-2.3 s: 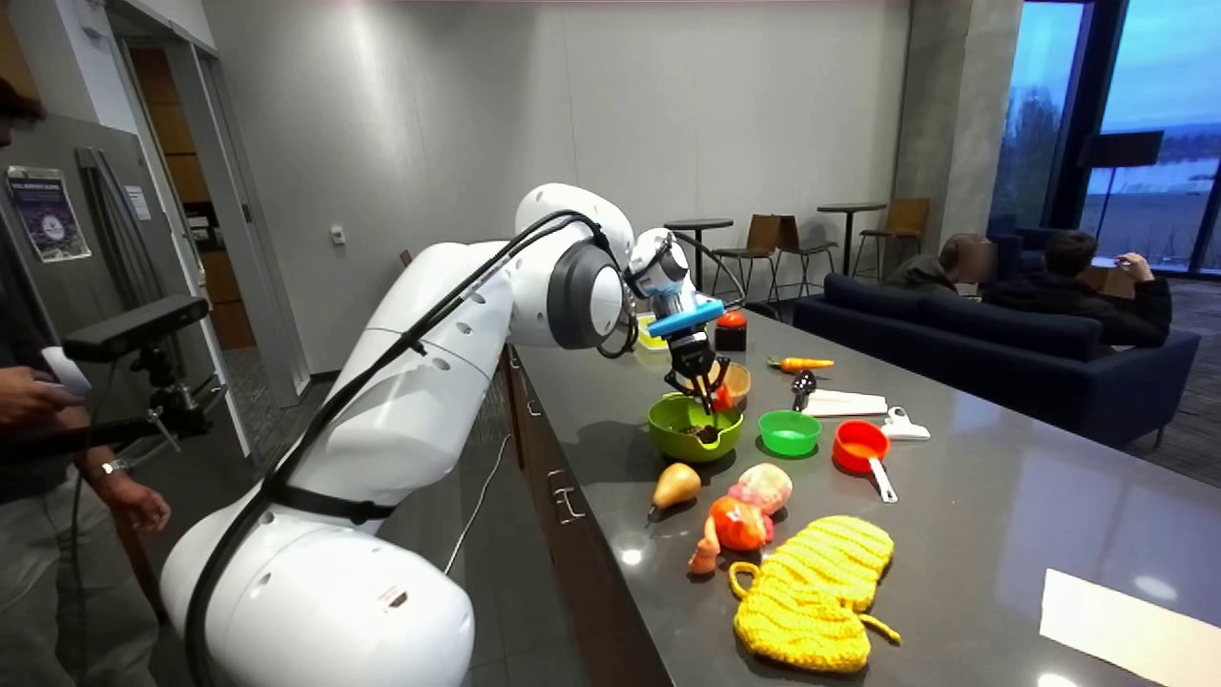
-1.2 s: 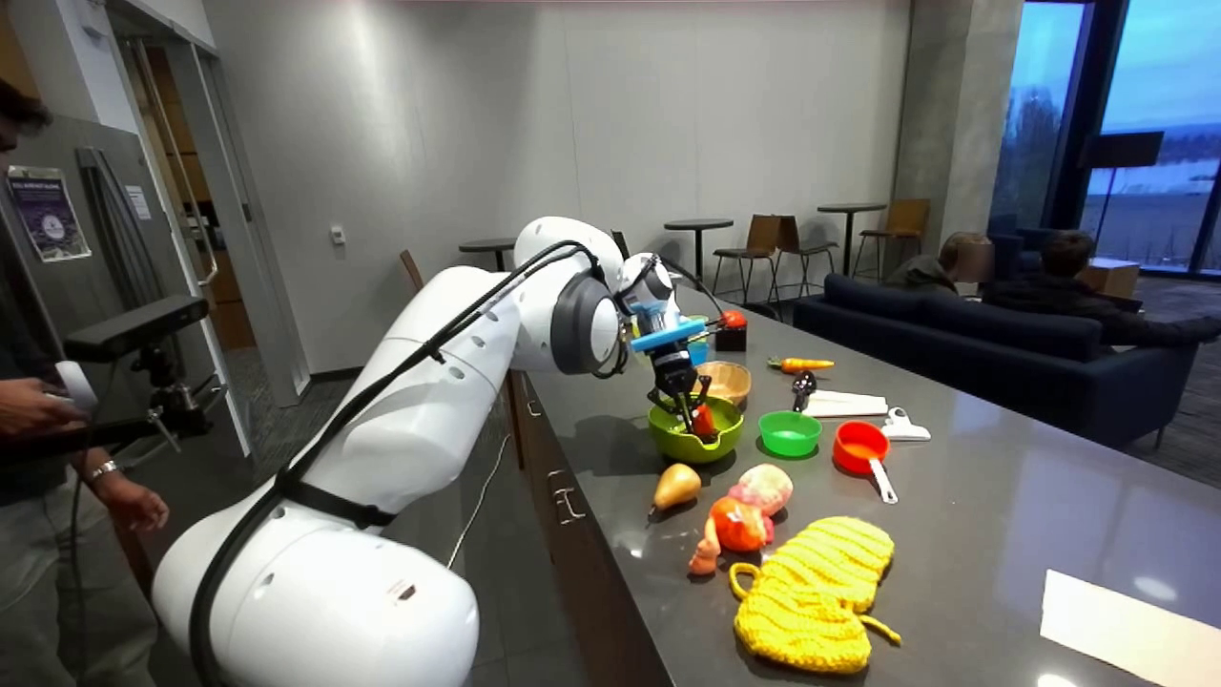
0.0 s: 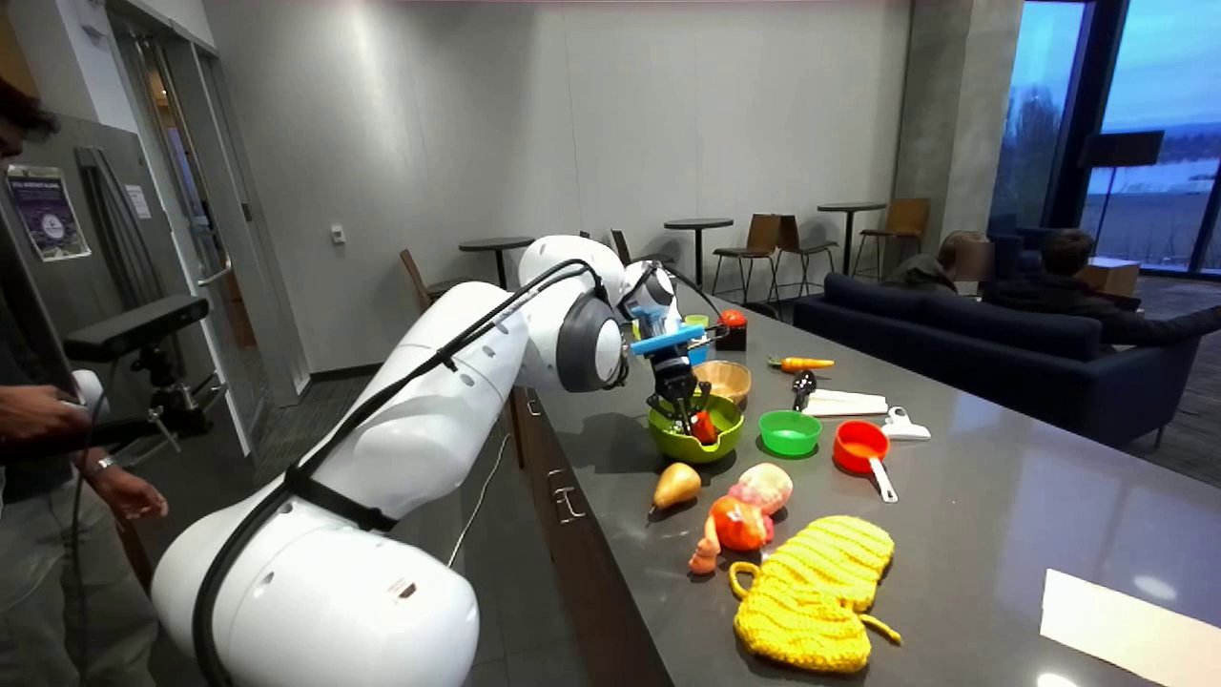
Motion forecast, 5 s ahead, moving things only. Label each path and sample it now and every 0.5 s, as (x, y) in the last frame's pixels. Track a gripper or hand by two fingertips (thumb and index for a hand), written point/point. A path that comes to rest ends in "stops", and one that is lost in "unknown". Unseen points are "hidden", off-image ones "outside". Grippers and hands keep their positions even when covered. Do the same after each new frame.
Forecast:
red measuring cup with white handle: (700, 427) (697, 426) (695, 426) (694, 426) (693, 426) (679, 426) (664, 426) (676, 418) (691, 410) (710, 389) (732, 374)
human hand on the left: (71, 395)/(88, 420) (82, 389)/(97, 413) (95, 386)/(109, 411) (111, 380)/(128, 405) (118, 383)/(131, 408) (110, 380)/(126, 405) (101, 376)/(120, 401) (106, 378)/(129, 399) (92, 353)/(111, 372) (88, 351)/(111, 370) (79, 351)/(106, 370)
gripper: (693, 437)/(690, 437) (691, 433)/(688, 433) (685, 431)/(683, 432) (684, 432)/(681, 432) (683, 432)/(680, 433) (657, 433)/(655, 433) (654, 430)/(651, 430) (669, 425)/(666, 425) (685, 419)/(683, 419) (706, 395)/(703, 396) (750, 370)/(748, 371)

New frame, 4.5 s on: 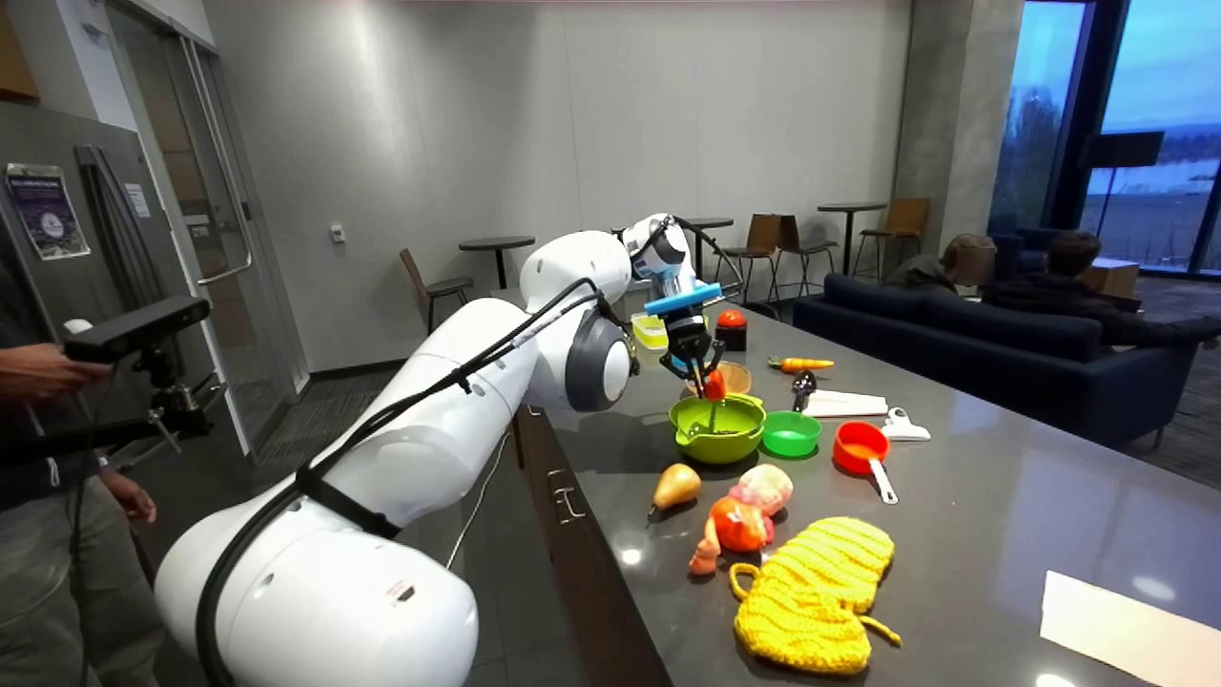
red measuring cup with white handle: (712, 387) (734, 373) (756, 359) (757, 355) (746, 321) (733, 304) (727, 284) (732, 258) (731, 238) (712, 195) (698, 179)
human hand on the left: (88, 351)/(111, 370) (78, 351)/(106, 370) (69, 351)/(101, 370) (47, 361)/(79, 382) (36, 342)/(71, 365) outside outside (139, 357)/(153, 378) (81, 317)/(101, 337) (15, 267)/(42, 284) outside
gripper: (708, 393)/(705, 394) (753, 368)/(750, 370) (768, 356)/(766, 357) (772, 351)/(771, 352) (761, 305)/(760, 306) (749, 286)/(749, 286) (756, 239)/(756, 239) (764, 206)/(764, 205) (758, 216)/(759, 215) (747, 145)/(747, 143) (701, 137)/(702, 134)

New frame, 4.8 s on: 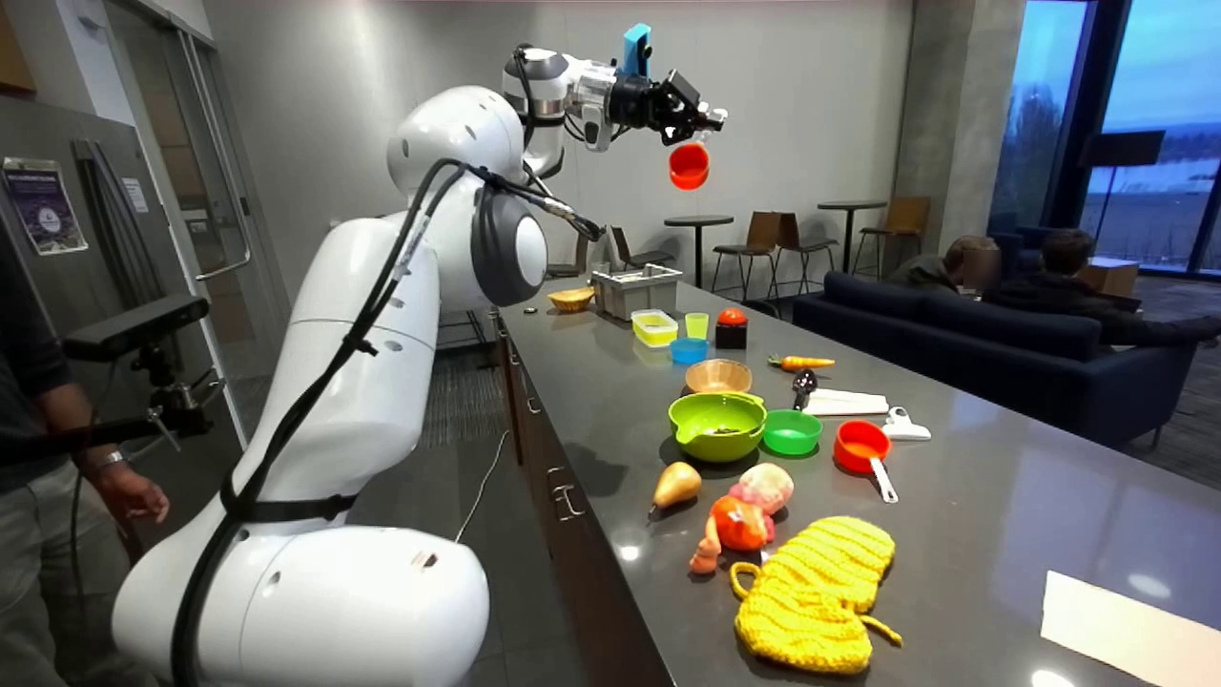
red measuring cup with white handle: (693, 156) (707, 214) (721, 271) (697, 324) (681, 326) (691, 336) (701, 339) (711, 342) (712, 348) (695, 363) (688, 368)
human hand on the left: outside outside (46, 416)/(69, 437) (58, 399)/(85, 420) (73, 408)/(103, 427) (86, 418)/(113, 435) (57, 415)/(84, 432) (29, 412)/(55, 429) (14, 411)/(40, 428) (22, 411)/(50, 425) (26, 403)/(54, 413)
human hand on the right: (134, 517)/(162, 521) (127, 520)/(154, 522) (121, 523)/(146, 523) (115, 523)/(139, 525) (114, 520)/(139, 523) (110, 511)/(139, 513) (99, 507)/(127, 511) (88, 503)/(116, 509) (80, 498)/(106, 506) (65, 493)/(89, 500) (56, 490)/(79, 496)
gripper: (723, 122)/(724, 120) (690, 178)/(691, 175) (764, 249)/(765, 246) (736, 310)/(736, 309) (717, 301)/(718, 300) (721, 312)/(721, 312) (714, 313)/(714, 313) (735, 314)/(735, 314) (735, 315)/(736, 315) (710, 339)/(710, 339) (704, 339)/(705, 340)

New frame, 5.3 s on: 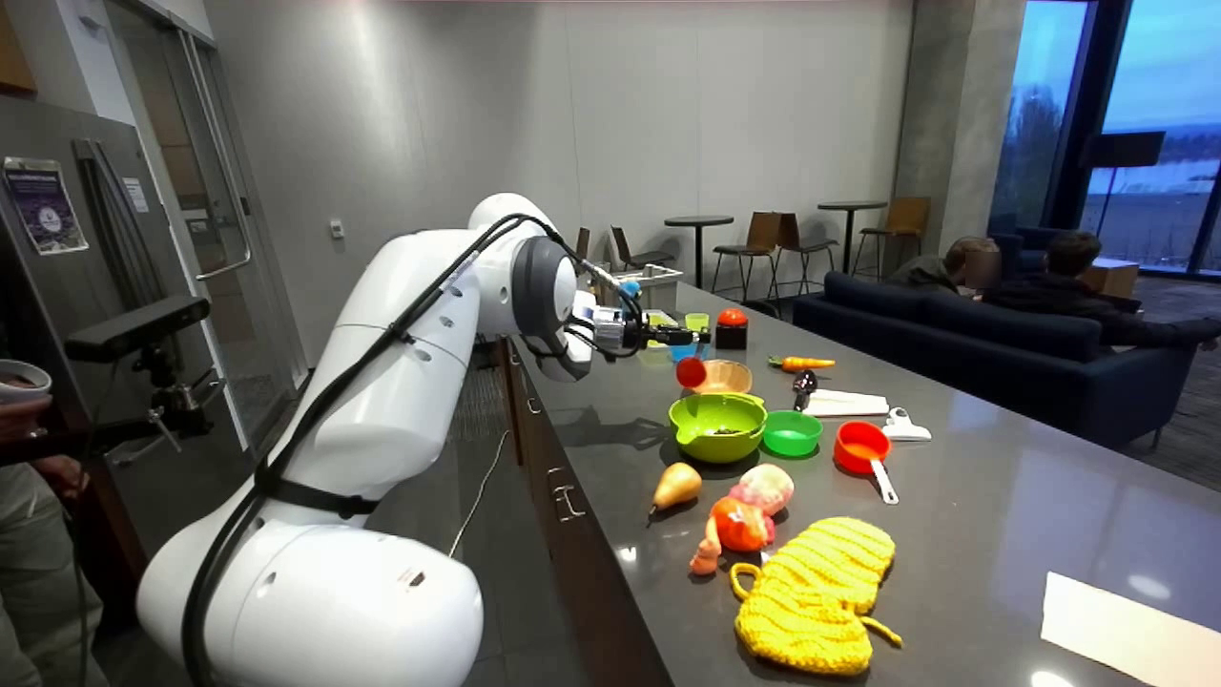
red measuring cup with white handle: (693, 365) (704, 359) (712, 362) (712, 379) (719, 395) (737, 409) (749, 419) (732, 412) (716, 417) stops
human hand on the left: (23, 395)/(50, 405) (13, 416)/(39, 430) (8, 429)/(32, 445) outside outside outside outside outside outside outside outside
human hand on the right: (53, 490)/(76, 496) (44, 474)/(66, 481) (37, 457)/(58, 465) (34, 441)/(55, 450) (35, 433)/(55, 442) (40, 436)/(60, 446) (45, 440)/(64, 451) (49, 455)/(68, 465) stops
gripper: (709, 335)/(710, 336) (720, 319)/(720, 319) (732, 339)/(732, 339) (734, 356)/(734, 356) (735, 368)/(735, 369) (772, 402)/(772, 403) (775, 402)/(775, 404) (760, 388)/(759, 389) (741, 405)/(741, 406) (735, 412)/(734, 413) (742, 404)/(742, 406)

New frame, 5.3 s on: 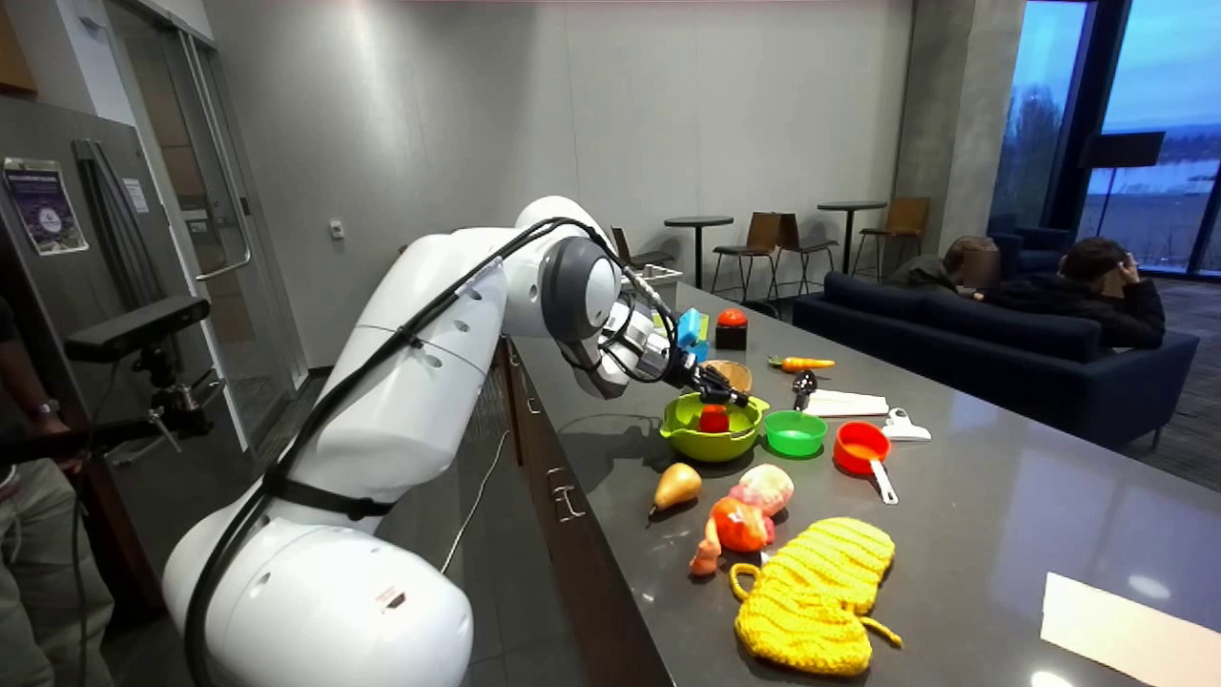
red measuring cup with white handle: (719, 418) (717, 418) (736, 420) (736, 416) (732, 412) (703, 410) (720, 387) (741, 359) (766, 330) (806, 317) (841, 334)
lime green mixing bowl: (712, 427) (713, 425) (727, 424) (728, 420) (729, 416) (731, 416) stops
human hand on the right: (55, 462)/(74, 471) (57, 458)/(78, 466) (57, 460)/(80, 466) (64, 481)/(88, 489) (72, 501)/(96, 511) (78, 512)/(101, 522) (73, 515)/(95, 525) (70, 511)/(91, 521) (69, 503)/(92, 513) (71, 500)/(96, 509) (73, 496)/(99, 502)
gripper: (746, 399)/(746, 400) (743, 402)/(743, 403) (764, 405)/(764, 406) (771, 403)/(772, 404) (756, 386)/(757, 386) (722, 381)/(723, 380) (737, 365)/(738, 364) (739, 328)/(740, 326) (767, 294)/(767, 292) (812, 280)/(812, 277) (854, 296)/(854, 293)

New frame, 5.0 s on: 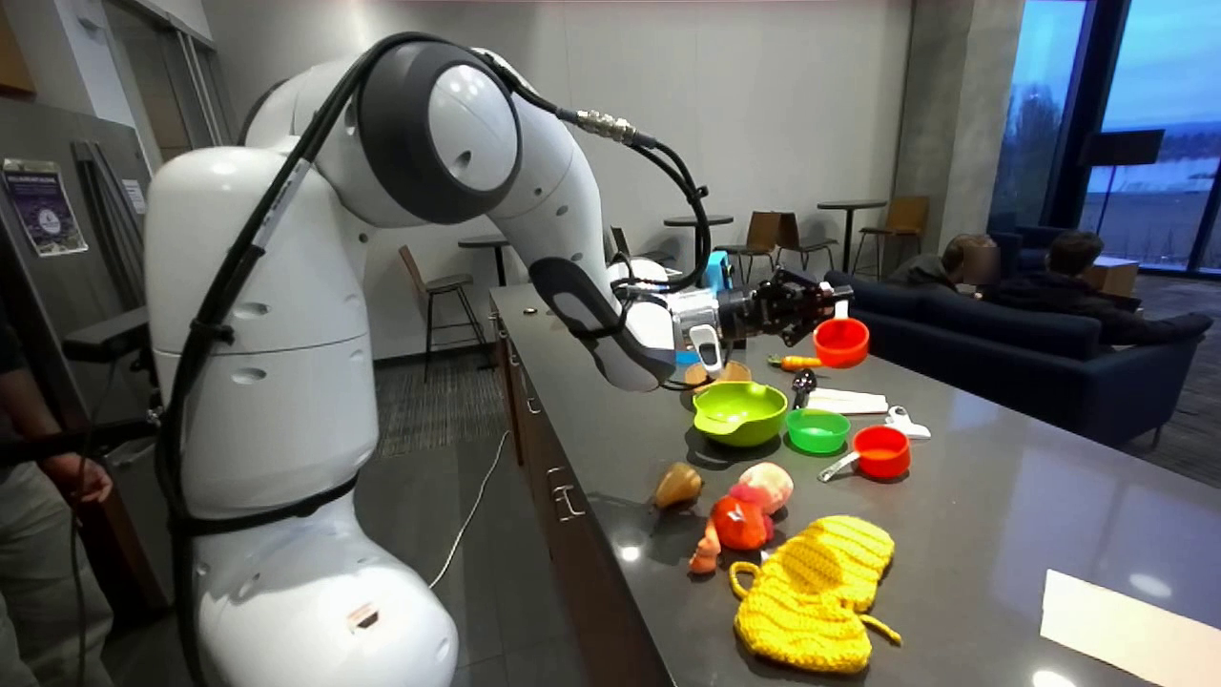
red measuring cup with white handle: (841, 334) (850, 384) (859, 434) (858, 461) (852, 480) (821, 497) (808, 501) (806, 500) (805, 508) (805, 519) (805, 519)
gripper: (854, 296)/(854, 293) (879, 350)/(878, 347) (881, 389)/(882, 386) (879, 418)/(879, 415) (876, 430)/(876, 428) (847, 468)/(848, 467) (835, 466)/(836, 465) (835, 469)/(837, 468) (835, 469)/(837, 468) (825, 475)/(840, 468) (818, 476)/(840, 466)

